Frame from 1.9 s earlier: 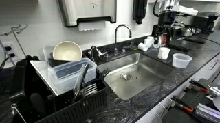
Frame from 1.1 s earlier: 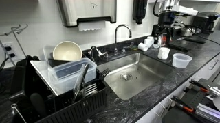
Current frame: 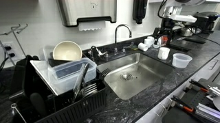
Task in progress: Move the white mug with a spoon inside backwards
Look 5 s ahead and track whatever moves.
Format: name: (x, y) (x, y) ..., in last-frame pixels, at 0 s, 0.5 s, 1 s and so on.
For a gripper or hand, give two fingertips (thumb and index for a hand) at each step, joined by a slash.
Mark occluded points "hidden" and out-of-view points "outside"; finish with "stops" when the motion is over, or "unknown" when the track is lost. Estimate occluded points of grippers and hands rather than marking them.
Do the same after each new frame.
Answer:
white mug with spoon: (164, 53) (164, 53) (164, 53) (164, 53) (164, 53) (164, 53) (163, 54) (161, 53) (161, 51) (163, 47) (164, 46)
gripper: (167, 45)/(156, 45) (166, 45)/(155, 45) (165, 49)/(155, 47) (165, 52)/(155, 51) (166, 53)/(155, 52) (168, 56)/(157, 55) (164, 58)/(159, 57) (163, 58)/(161, 58) (162, 56)/(161, 56) (167, 51)/(166, 51) (172, 51)/(170, 51)

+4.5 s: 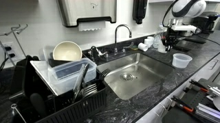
white mug with spoon: (163, 47) (164, 46) (166, 46) (167, 45) (166, 46) (166, 45) (166, 43) (165, 43) (165, 43) (163, 45) (159, 47)
gripper: (168, 51)/(167, 51) (172, 51)/(170, 51) (172, 51)/(171, 51) (175, 48)/(174, 48) (174, 48)/(173, 48) (174, 48)/(174, 49) (174, 45)/(174, 45) (173, 45)/(173, 45) (173, 45)/(173, 45) (171, 46)/(171, 46) (166, 47)/(166, 48)

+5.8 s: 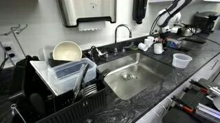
gripper: (166, 50)/(166, 51) (166, 50)/(166, 51) (166, 49)/(165, 51) (171, 46)/(168, 48) (177, 42)/(173, 44) (179, 42)/(175, 43) stops

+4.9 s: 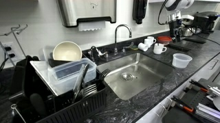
human hand: outside outside outside outside (202, 50)/(198, 48) (182, 51)/(178, 52) (181, 41)/(176, 46) (180, 40)/(177, 45) (182, 44)/(180, 47) (195, 43)/(190, 43) outside

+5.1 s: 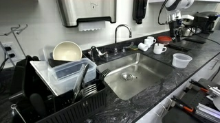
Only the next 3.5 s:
clear dish soap bottle: hidden hidden hidden hidden hidden (173, 41) (162, 36) (161, 35)
human hand: outside outside (217, 48)/(213, 46) (190, 51)/(186, 50) (183, 46)/(179, 49) (176, 33)/(172, 36) (167, 27)/(164, 27) (166, 27)/(162, 26)

